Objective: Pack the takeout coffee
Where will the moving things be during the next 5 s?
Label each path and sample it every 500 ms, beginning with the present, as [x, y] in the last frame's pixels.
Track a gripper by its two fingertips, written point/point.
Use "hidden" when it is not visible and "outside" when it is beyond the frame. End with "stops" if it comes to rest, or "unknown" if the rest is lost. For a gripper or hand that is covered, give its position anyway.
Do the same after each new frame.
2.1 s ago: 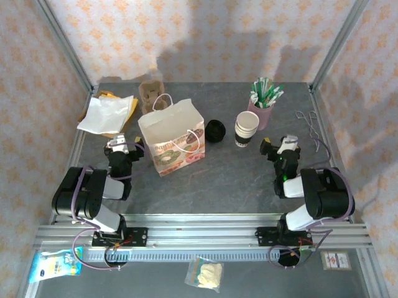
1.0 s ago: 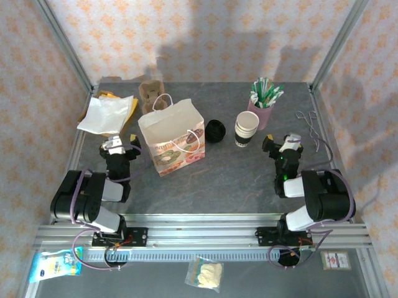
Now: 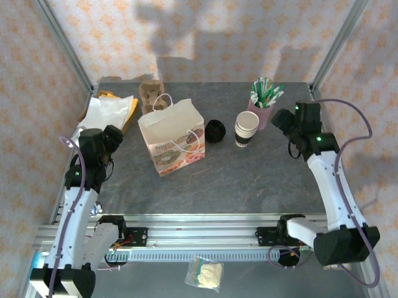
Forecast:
paper coffee cup: [246, 124] [246, 124] [246, 124] [246, 124] [246, 124] [247, 123] [249, 116] [243, 121] [220, 165] [208, 189] [207, 189]
robot's left gripper: [100, 150]/[112, 131] [91, 149]/[111, 134] [111, 132]/[135, 124] [158, 121]/[183, 128] [174, 125]/[200, 138] [170, 124]/[197, 136] [170, 124]/[197, 136] [155, 115]/[186, 122] [112, 117]/[142, 112] [115, 119]/[145, 113] [117, 119]/[147, 113]
robot's right gripper: [279, 118]/[294, 130] [258, 127]/[271, 134] [258, 125]/[267, 129] [256, 123]/[264, 126] [256, 123]/[261, 125] [259, 123]/[259, 123] [262, 117]/[262, 117] [266, 106]/[266, 106] [230, 168]/[230, 168] [217, 181]/[217, 181] [215, 182]/[217, 181]

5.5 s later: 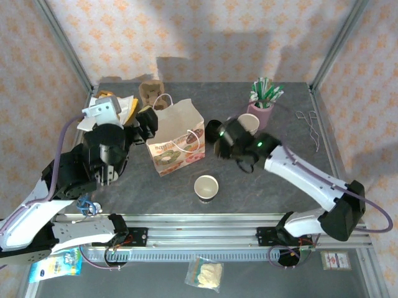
black cup lid: [215, 130] [215, 130] [215, 130] [215, 130] [216, 129] [218, 128] [222, 128] [223, 131] [217, 143] [215, 152] [211, 159]
robot's left gripper: [119, 115]/[148, 108] [139, 119]/[165, 111] [145, 122]/[170, 115] [146, 122]/[170, 115] [145, 122]/[170, 115] [142, 121]/[167, 114] [138, 112]/[161, 111] [162, 121]/[179, 142] [188, 143]/[198, 171] [195, 139]/[205, 167] [204, 143]/[211, 171]
robot's right gripper: [219, 149]/[229, 149] [210, 114]/[220, 116] [205, 128]/[216, 130] [207, 131]/[213, 132] [210, 130]/[212, 130] [212, 124]/[213, 124] [220, 114]/[221, 115] [218, 129]/[219, 130] [214, 140]/[214, 141] [214, 151]/[214, 152] [210, 156]/[210, 157]

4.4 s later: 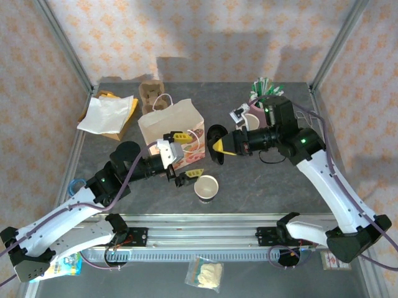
black cup lid: [216, 151] [211, 159] [210, 158] [207, 155] [204, 153] [203, 151] [202, 151] [198, 148] [197, 152] [202, 168] [206, 185]
robot's left gripper: [192, 140]/[203, 168] [203, 142]/[211, 170] [207, 142]/[213, 171] [211, 139]/[217, 168] [212, 139]/[217, 167] [211, 140]/[216, 167] [210, 137]/[214, 165] [208, 139]/[213, 162] [200, 140]/[211, 159] [201, 169]/[212, 185] [204, 176]/[215, 191]
robot's right gripper: [215, 148]/[215, 148] [210, 156]/[210, 157] [209, 155]/[209, 155] [206, 154]/[206, 154] [205, 150]/[205, 150] [204, 148]/[204, 148] [204, 147]/[204, 147] [205, 145]/[205, 146] [234, 118]/[238, 125] [248, 123]/[255, 129] [250, 123]/[259, 128]

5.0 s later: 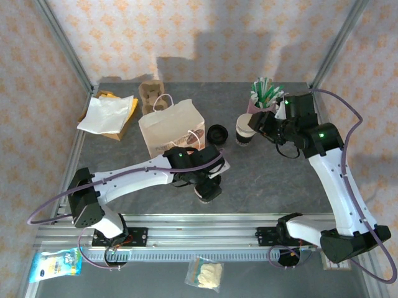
robot's left gripper: [204, 176]/[215, 191] [202, 178]/[214, 194] [200, 179]/[212, 196] [201, 178]/[213, 195] [201, 177]/[213, 195] [201, 176]/[212, 196] [200, 176]/[212, 196] [200, 176]/[212, 197] [204, 165]/[216, 187] [157, 97]/[185, 104] [122, 104]/[152, 101]
robot's right gripper: [250, 123]/[259, 128] [251, 123]/[260, 128] [251, 122]/[260, 128] [252, 123]/[260, 128] [252, 122]/[261, 127] [253, 120]/[262, 126] [253, 119]/[262, 124] [253, 117]/[262, 122] [252, 118]/[266, 125] [215, 152]/[232, 151] [201, 184]/[211, 182]

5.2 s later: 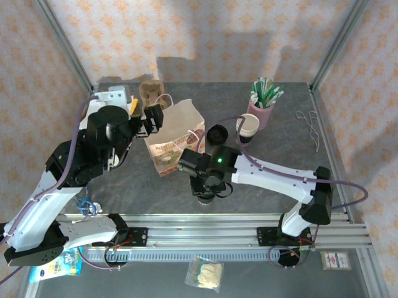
robot's left gripper: [124, 109]/[154, 105] [125, 112]/[155, 110] [132, 111]/[161, 110] [132, 111]/[162, 111] [132, 111]/[162, 111] [132, 112]/[162, 112] [134, 111]/[164, 111] [139, 115]/[169, 115] [134, 116]/[164, 116] [127, 119]/[157, 119] [128, 119]/[158, 119]
robot's right gripper: [198, 190]/[208, 188] [200, 189]/[208, 188] [199, 186]/[207, 185] [203, 185]/[208, 184] [204, 187]/[209, 186] [203, 187]/[209, 185] [198, 180]/[210, 178] [200, 181]/[220, 180] [199, 191]/[223, 192] [195, 191]/[216, 191] [196, 190]/[216, 189]

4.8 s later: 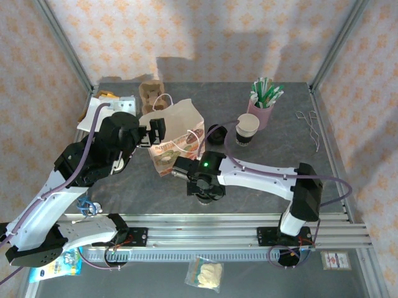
paper coffee cup: [206, 191] [206, 191] [213, 189] [230, 183] [245, 188] [250, 190] stops
black cup lid: [206, 188] [206, 188] [213, 185] [230, 177] [247, 183] [251, 185] stops
printed paper bag: [173, 137] [173, 137] [173, 137] [173, 137] [173, 137] [173, 137] [174, 137] [175, 137] [176, 138] [179, 143] [182, 149]
robot's left gripper: [128, 120]/[158, 120] [128, 120]/[158, 119] [127, 120]/[156, 119] [126, 120]/[156, 120] [130, 118]/[160, 118] [135, 114]/[165, 115] [136, 111]/[166, 111] [159, 122]/[182, 129] [169, 143]/[180, 148] [177, 140]/[181, 141] [190, 146]/[194, 146]
robot's right gripper: [196, 190]/[216, 189] [198, 189]/[216, 188] [199, 188]/[215, 187] [222, 177]/[238, 179] [242, 184]/[258, 185] [243, 188]/[262, 190] [237, 177]/[259, 180] [243, 116]/[266, 125] [236, 128]/[258, 136] [235, 126]/[257, 134] [234, 123]/[256, 131]

